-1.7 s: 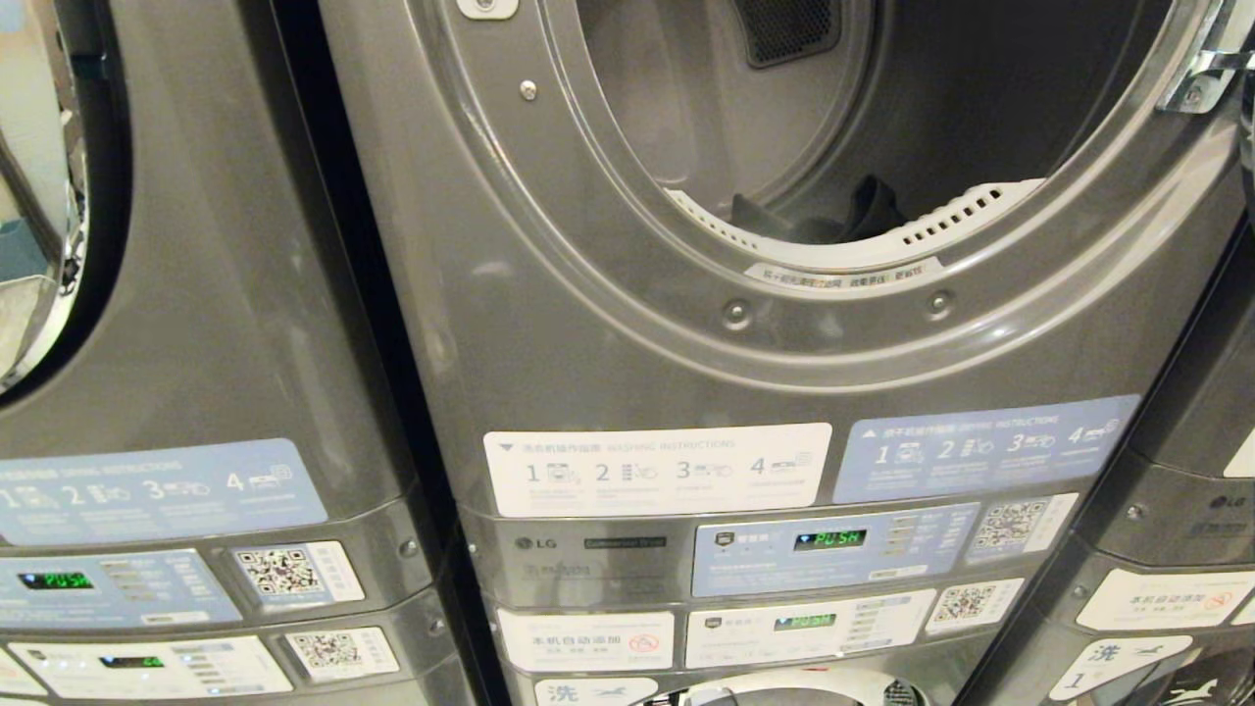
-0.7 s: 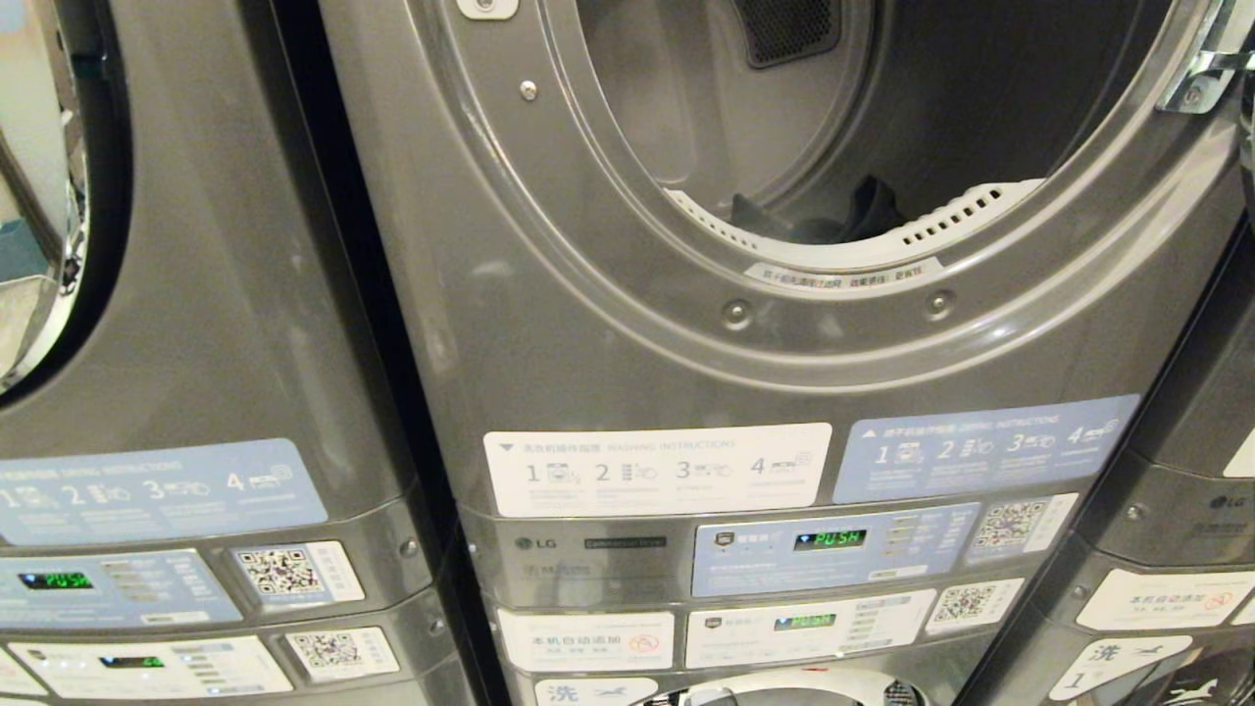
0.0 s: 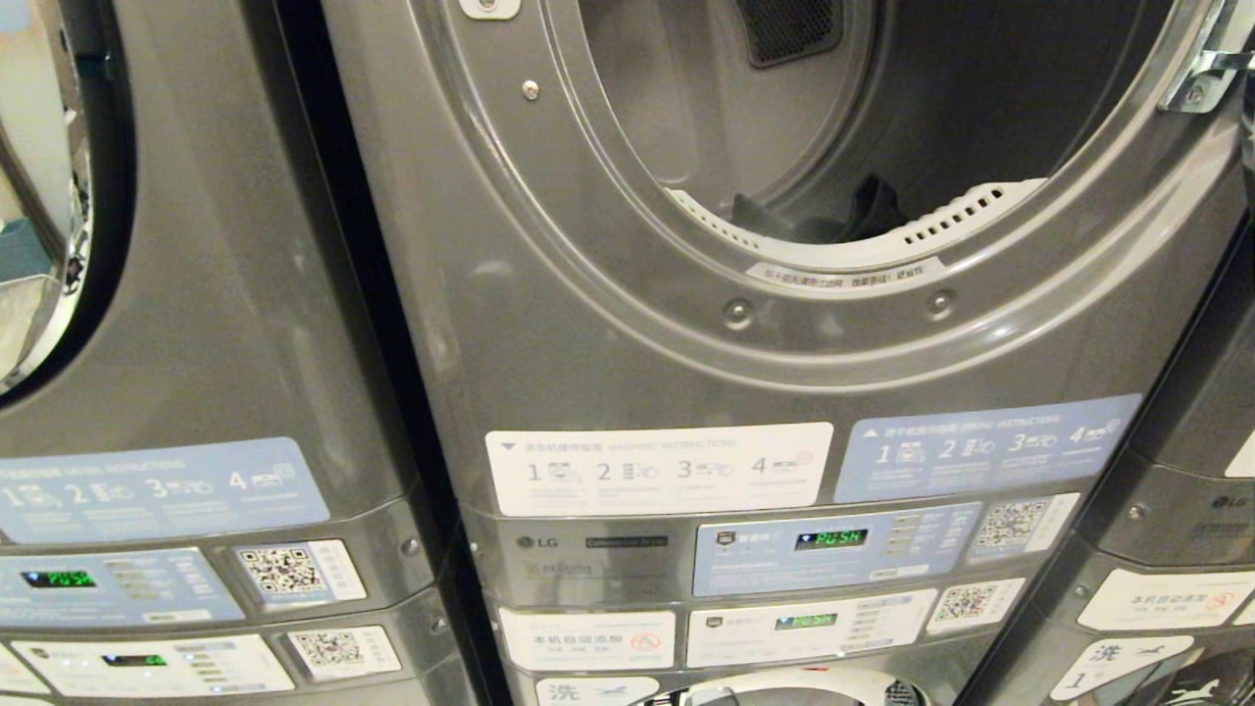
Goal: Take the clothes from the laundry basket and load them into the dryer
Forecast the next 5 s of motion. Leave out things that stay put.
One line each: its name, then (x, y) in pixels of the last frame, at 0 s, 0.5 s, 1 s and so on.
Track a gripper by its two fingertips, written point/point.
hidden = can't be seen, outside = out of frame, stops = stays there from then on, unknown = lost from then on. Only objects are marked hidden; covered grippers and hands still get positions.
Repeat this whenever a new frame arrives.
round glass dryer door: hidden hidden (1145, 167) (1096, 184) (1024, 200) (987, 200) (976, 175) (973, 165) stops

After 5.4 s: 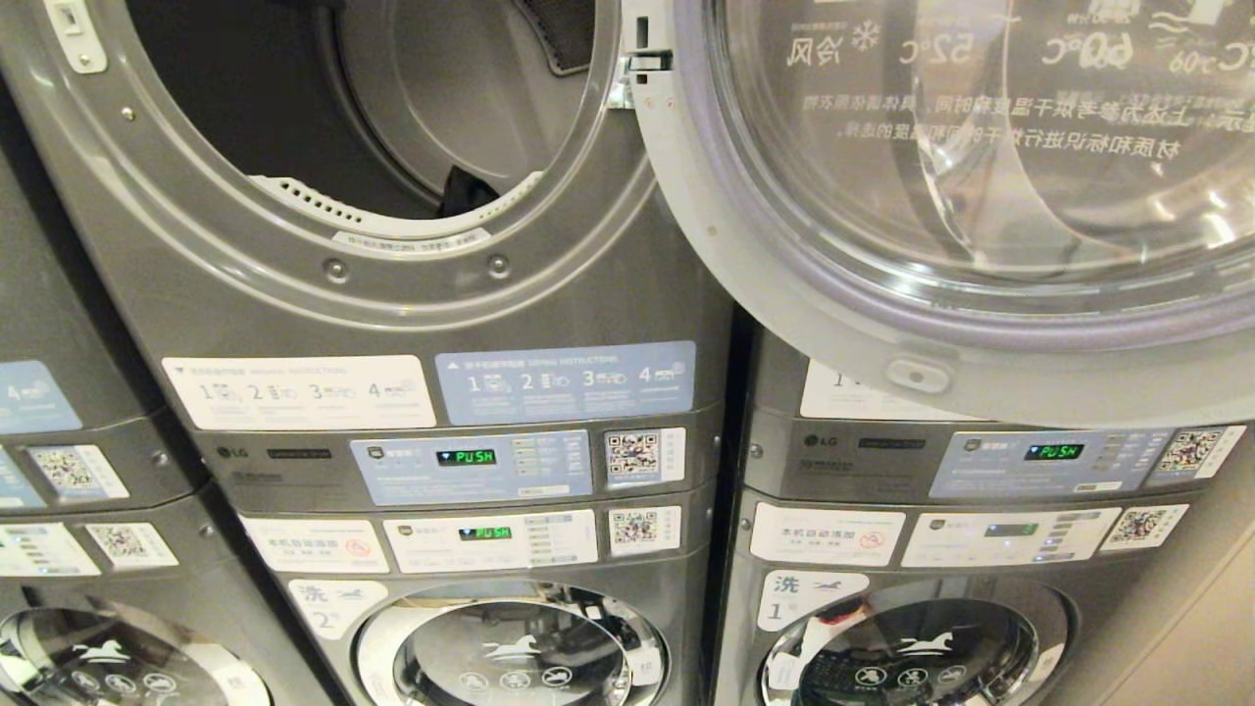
round glass dryer door: (973, 165) (967, 165) (962, 168) (957, 172) (957, 173) (955, 174) (953, 188) (953, 218) (951, 235) (950, 238) (941, 250)

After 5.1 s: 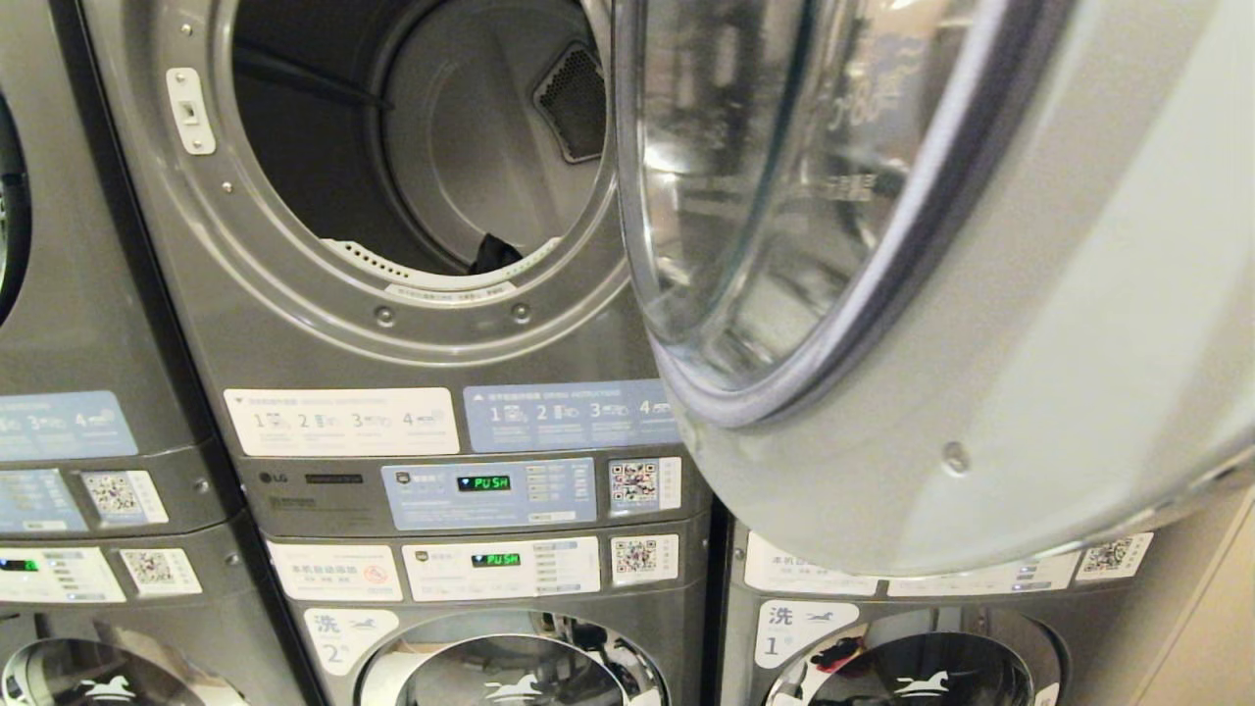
round glass dryer door: (937, 255) (380, 222) (323, 183) (327, 157) (356, 142) (375, 137) (386, 133) stops
right gripper: outside (516, 169)/(524, 151) (365, 222)/(377, 209) (354, 250)/(368, 238) (574, 242)/(586, 230) (980, 292)/(992, 278) outside outside outside outside outside

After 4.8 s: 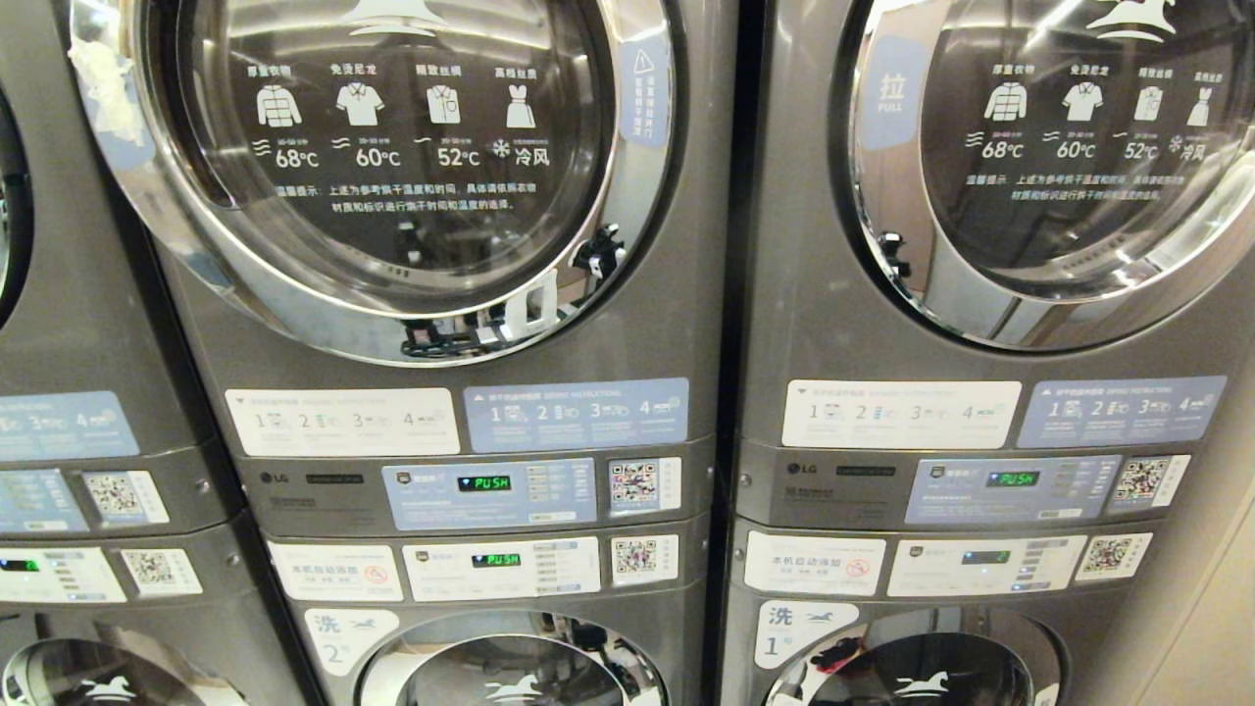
left gripper: outside outside outside outside outside outside outside outside (69, 47)/(90, 43) (87, 51)/(108, 45) (119, 58)/(139, 52)

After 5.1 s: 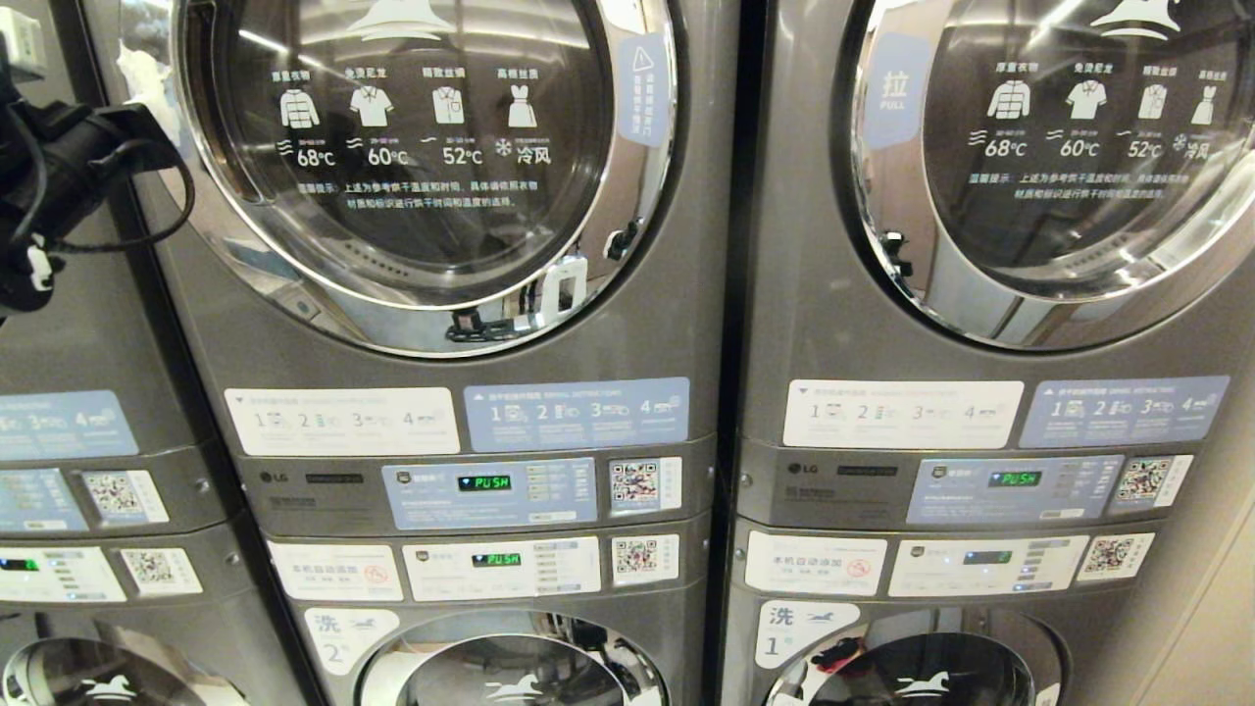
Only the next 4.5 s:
left gripper: (123, 59)/(143, 53) (134, 63)/(154, 58) (145, 67)/(164, 63) (148, 67)/(167, 63) (145, 65)/(165, 61) (134, 248)/(150, 250) (124, 431)/(135, 440) outside outside outside

